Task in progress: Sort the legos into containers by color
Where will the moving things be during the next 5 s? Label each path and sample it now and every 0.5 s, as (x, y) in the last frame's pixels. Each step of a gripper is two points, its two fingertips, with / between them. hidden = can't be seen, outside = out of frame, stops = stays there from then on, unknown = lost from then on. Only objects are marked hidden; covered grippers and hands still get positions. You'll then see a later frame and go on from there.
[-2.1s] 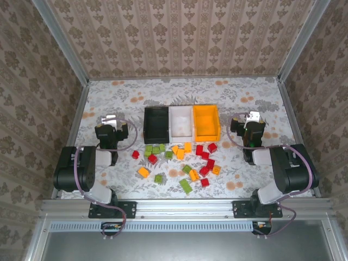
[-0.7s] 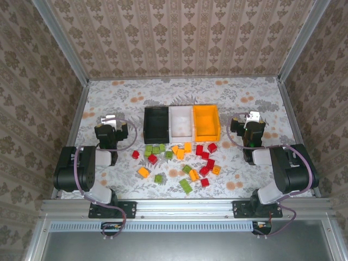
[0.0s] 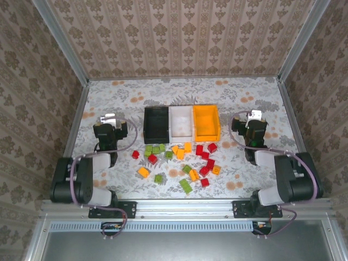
red lego brick: (212, 147) (212, 147) (212, 147) (212, 147) (211, 147) hidden hidden hidden (203, 123) stops
robot's left gripper: (101, 124)/(121, 122) (83, 119)/(98, 106) (83, 117)/(94, 103) (81, 119)/(86, 104) (89, 119)/(94, 104) (113, 120)/(123, 108) (123, 127)/(137, 117) (126, 135)/(142, 126) (128, 143)/(144, 137) (149, 164)/(165, 167) (153, 177)/(166, 181)
robot's right gripper: (238, 118)/(257, 120) (252, 99)/(269, 110) (230, 120)/(246, 128) (209, 145)/(223, 146) (206, 143)/(217, 144) (204, 146)/(216, 146) (208, 146)/(216, 147) (204, 128)/(212, 129) (200, 119)/(211, 120) (202, 123)/(216, 125) (205, 123)/(219, 125)

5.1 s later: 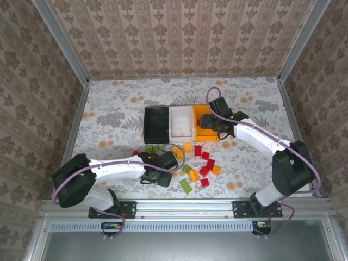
robot's left gripper: (154, 177)/(165, 181) (158, 177)/(165, 179) (166, 142)/(172, 143) (178, 125)/(185, 126) (170, 123)/(185, 125) (125, 154)/(141, 150) (127, 154)/(139, 151) (134, 156)/(138, 155) (140, 142)/(144, 141) (141, 157)/(146, 157) (183, 127)/(188, 128)
robot's right gripper: (205, 122)/(219, 124) (206, 122)/(221, 124) (211, 124)/(225, 127) (216, 127)/(231, 131) (217, 128)/(231, 133) (217, 131)/(232, 135) (217, 131)/(232, 135) (219, 130)/(233, 135) (219, 132)/(233, 136) (220, 133)/(234, 137) (221, 134)/(235, 139)

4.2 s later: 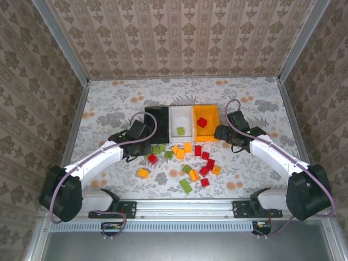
robot's left gripper: (142, 149)/(147, 148) (154, 147)/(158, 147) (200, 115)/(204, 116) (202, 110)/(215, 113) (170, 122)/(189, 126) (143, 145)/(163, 146) (132, 144)/(151, 143) (131, 147)/(150, 145) (132, 148)/(151, 146) (131, 148)/(149, 145) (128, 150)/(146, 146)
robot's right gripper: (219, 133)/(234, 137) (220, 134)/(234, 138) (223, 135)/(237, 140) (225, 135)/(240, 140) (217, 147)/(231, 150) (212, 167)/(225, 168) (212, 173)/(225, 173) (214, 172)/(225, 172) (214, 168)/(224, 169) (211, 156)/(218, 156) (166, 123)/(172, 122)

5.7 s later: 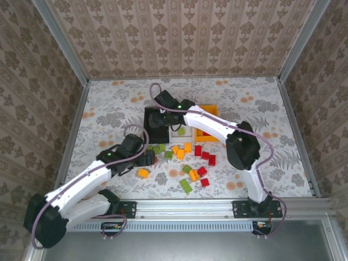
red lego brick: (152, 159) hidden hidden hidden hidden hidden (209, 123) (209, 123) (209, 123) (209, 123) hidden
robot's left gripper: (134, 158)/(151, 156) (143, 159)/(156, 161) (147, 158)/(157, 160) (155, 153)/(162, 155) (194, 118)/(200, 120) (201, 113)/(212, 116) (184, 112)/(203, 117) (160, 134)/(179, 138) (156, 135)/(176, 138) (153, 138)/(173, 141) (145, 144)/(164, 145)
robot's right gripper: (154, 122)/(167, 120) (177, 122)/(190, 122) (183, 121)/(196, 122) (190, 121)/(203, 122) (217, 132)/(231, 137) (220, 136)/(234, 141) (215, 150)/(226, 152) (209, 160)/(220, 161) (211, 162)/(220, 162) (212, 153)/(218, 153) (204, 125)/(210, 126)

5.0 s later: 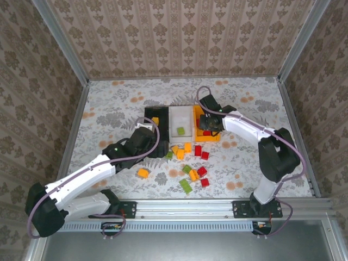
yellow lego brick: (142, 173) (142, 173) (142, 173) hidden hidden hidden hidden hidden (163, 125) stops
robot's left gripper: (145, 144)/(164, 145) (136, 149)/(156, 148) (136, 165)/(154, 165) (138, 173)/(150, 174) (145, 158)/(154, 158) (150, 124)/(159, 124) (151, 122)/(163, 122) (157, 115)/(177, 116) (147, 135)/(167, 136) (145, 138)/(165, 138) (145, 139)/(165, 139)
robot's right gripper: (204, 125)/(210, 126) (200, 121)/(213, 123) (203, 129)/(216, 132) (205, 128)/(218, 131) (207, 128)/(220, 131) (210, 129)/(223, 133) (211, 132)/(225, 136) (206, 145)/(219, 146) (195, 167)/(208, 164) (200, 173)/(208, 171) (205, 152)/(211, 151)

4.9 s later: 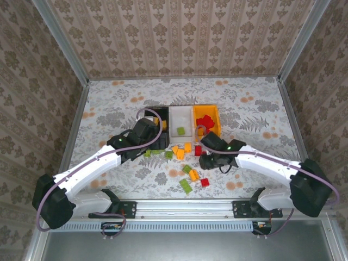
red lego brick: hidden hidden (201, 123) (201, 126) (200, 129) stops
rounded yellow lego brick: (194, 175) (194, 175) (194, 175) hidden hidden hidden hidden hidden (153, 127) stops
robot's left gripper: (145, 138)/(165, 138) (145, 144)/(165, 143) (145, 145)/(164, 145) (140, 143)/(159, 142) (136, 146)/(155, 144) (135, 146)/(154, 144) (136, 147)/(154, 144) (133, 150)/(151, 147) (132, 152)/(150, 149) (137, 154)/(151, 153) (139, 153)/(150, 153)
robot's right gripper: (203, 163)/(209, 162) (206, 122)/(212, 123) (199, 116)/(210, 117) (194, 141)/(208, 139) (188, 177)/(200, 170) (190, 179)/(199, 173) (192, 170)/(197, 167) (161, 127)/(167, 125) (148, 121)/(158, 119) (154, 120)/(167, 118) (163, 121)/(176, 119)

